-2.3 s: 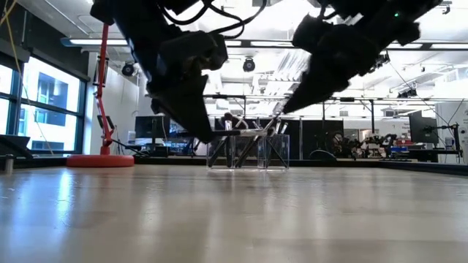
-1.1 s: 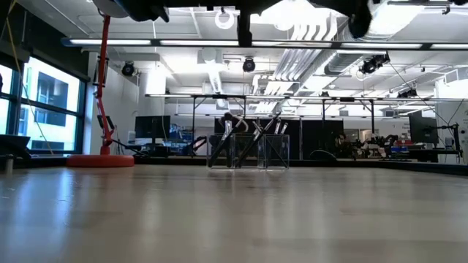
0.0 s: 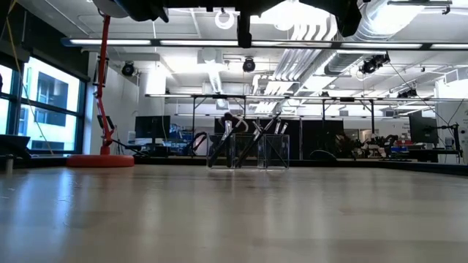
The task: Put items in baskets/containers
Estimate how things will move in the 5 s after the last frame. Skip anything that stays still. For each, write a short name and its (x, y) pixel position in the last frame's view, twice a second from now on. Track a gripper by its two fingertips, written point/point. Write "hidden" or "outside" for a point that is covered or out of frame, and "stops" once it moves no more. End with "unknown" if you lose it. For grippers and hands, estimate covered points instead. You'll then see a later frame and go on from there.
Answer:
black and white pen: hidden hidden hidden (301, 2) (300, 4) (299, 8) (301, 15) (304, 23) (307, 31) (309, 62) (280, 86)
robot's left gripper: outside outside outside (307, 4)/(308, 2) (308, 5)/(308, 2) (306, 11)/(308, 5) (303, 10)/(303, 3) (296, 23)/(296, 17) (294, 43)/(295, 38) (251, 56)/(253, 53) (198, 78)/(200, 76)
robot's right gripper: outside outside outside/(290, 3) outside outside outside outside outside/(292, 1) (302, 13)/(302, 14) (315, 57)/(315, 58) (270, 67)/(271, 68)

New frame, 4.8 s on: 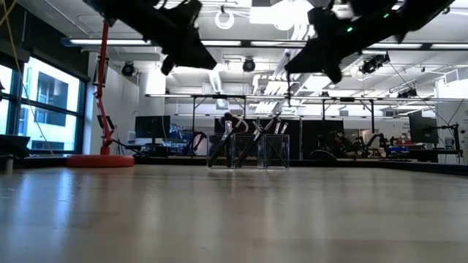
black and white pen: (288, 77) (267, 99) (267, 121) (273, 141) stops
robot's left gripper: (217, 66)/(219, 64) (189, 83)/(190, 80) (188, 83)/(190, 81) (188, 83)/(190, 81) (188, 83)/(190, 81) (190, 80)/(190, 78) (188, 70)/(188, 69) (154, 64)/(154, 64) (126, 73)/(126, 73) (118, 72)/(118, 72) (113, 73)/(113, 73)
robot's right gripper: (287, 68)/(287, 68) (265, 89)/(265, 89) (265, 111)/(266, 111) (265, 116)/(268, 117) (271, 89)/(276, 92) (285, 55)/(288, 59) (290, 59)/(290, 59) (303, 65)/(303, 65) (297, 65)/(297, 65) (297, 68)/(297, 68) (299, 71)/(299, 71)

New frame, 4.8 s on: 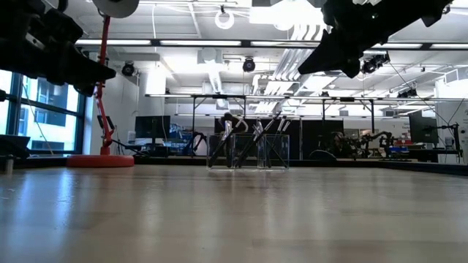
robot's right gripper: (299, 71)/(299, 71) (300, 72)/(300, 72) (307, 65)/(307, 65) (338, 68)/(338, 68) (359, 74)/(359, 74) (371, 62)/(371, 62) stops

